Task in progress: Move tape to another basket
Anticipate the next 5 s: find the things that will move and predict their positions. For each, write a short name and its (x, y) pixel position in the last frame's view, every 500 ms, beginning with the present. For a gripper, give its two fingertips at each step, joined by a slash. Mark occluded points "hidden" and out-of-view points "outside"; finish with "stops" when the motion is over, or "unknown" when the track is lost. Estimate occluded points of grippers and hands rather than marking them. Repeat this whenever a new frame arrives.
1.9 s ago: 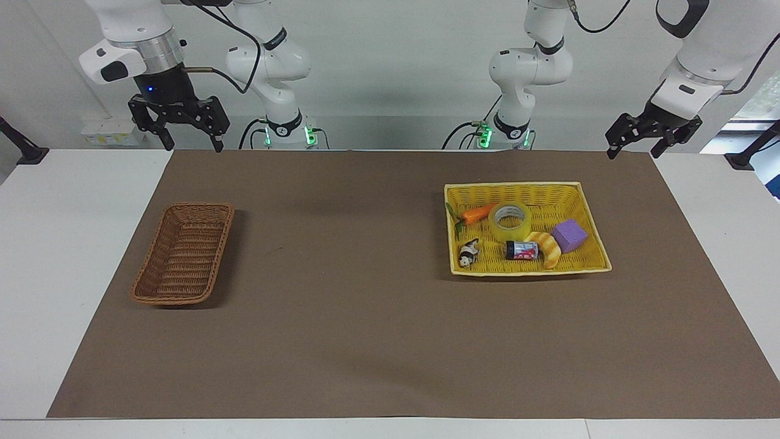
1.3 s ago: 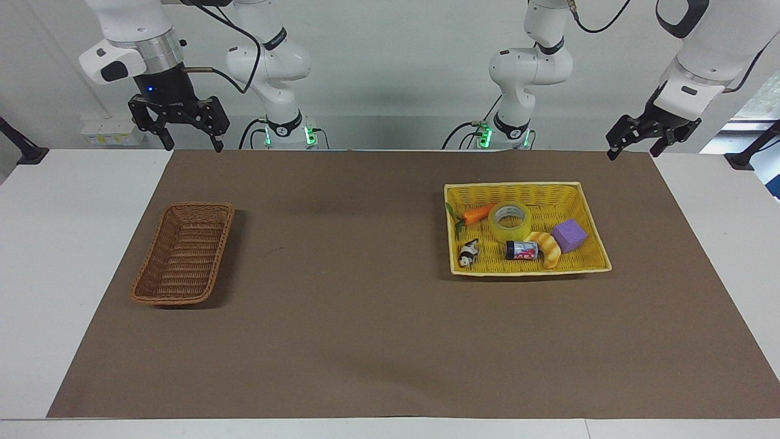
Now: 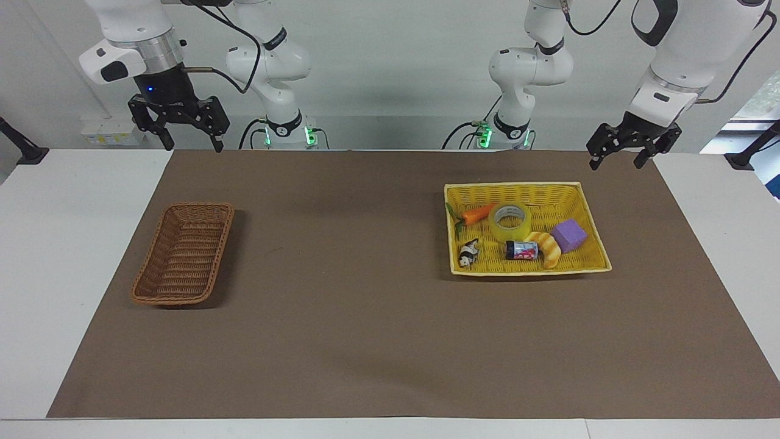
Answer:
yellow tape roll: (509, 221) (509, 221) (509, 221) (509, 221) (510, 222) (515, 220) (520, 220) (470, 194) (412, 164) (384, 142) (379, 138)
robot's left gripper: (597, 166)/(638, 165) (557, 183)/(596, 183) (536, 194)/(572, 194) (519, 206)/(553, 206) (517, 221)/(535, 221) (530, 225)/(538, 225) (540, 222)/(548, 222) (498, 200)/(506, 201) (428, 170)/(437, 172) (393, 147)/(400, 149) (390, 146)/(397, 151)
robot's right gripper: (172, 146)/(218, 148) (172, 146)/(218, 148) (172, 146)/(218, 148) (172, 146)/(218, 148) (172, 146)/(218, 148) (172, 146)/(218, 148) (172, 146)/(218, 148) (172, 146)/(218, 148) (190, 146)/(236, 145) (257, 146)/(298, 135) (296, 149)/(331, 127)

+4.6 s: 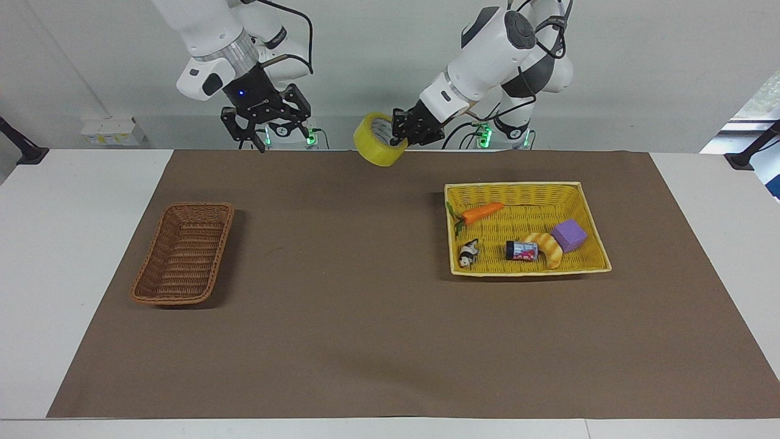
yellow tape roll: (380, 139) (379, 138) (374, 137) (368, 138) (364, 139) (360, 141) (330, 152) (256, 180) (202, 214) (186, 236) (186, 245)
robot's left gripper: (392, 146)/(399, 148) (389, 147)/(396, 152) (385, 146)/(392, 151) (375, 146)/(383, 151) (374, 145)/(381, 150) (373, 134)/(394, 147) (425, 144)/(455, 153) (512, 179)/(546, 182) (574, 177)/(611, 179) (587, 177)/(627, 177) (589, 175)/(629, 175)
robot's right gripper: (264, 148)/(304, 134) (301, 148)/(335, 126) (328, 144)/(361, 118) (342, 149)/(374, 124) (356, 144)/(368, 135) (358, 144)/(358, 144) (338, 151)/(338, 151) (246, 184)/(246, 184) (199, 230)/(199, 230) (181, 240)/(181, 240) (188, 249)/(188, 249)

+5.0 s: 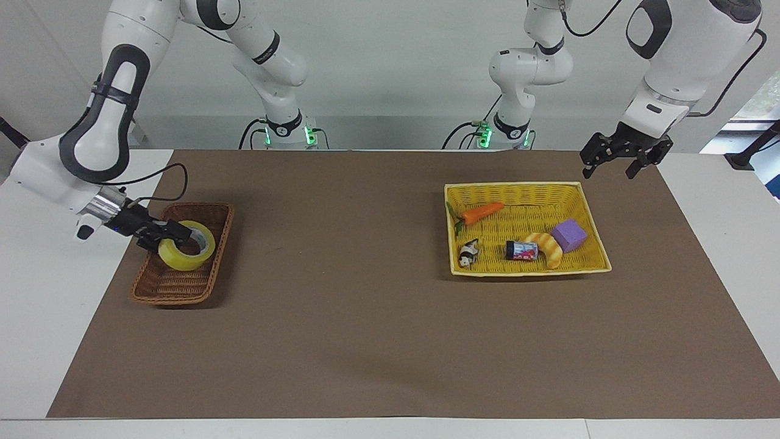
robot's right gripper: (187, 249)/(187, 249) (188, 254)/(193, 252) (173, 257)/(194, 247) (140, 272)/(173, 262) (158, 251)/(200, 249) (207, 195)/(248, 198) (194, 141)/(238, 145) (189, 122)/(234, 126) (189, 125)/(234, 128) (180, 129)/(225, 131) (176, 133)/(221, 134)

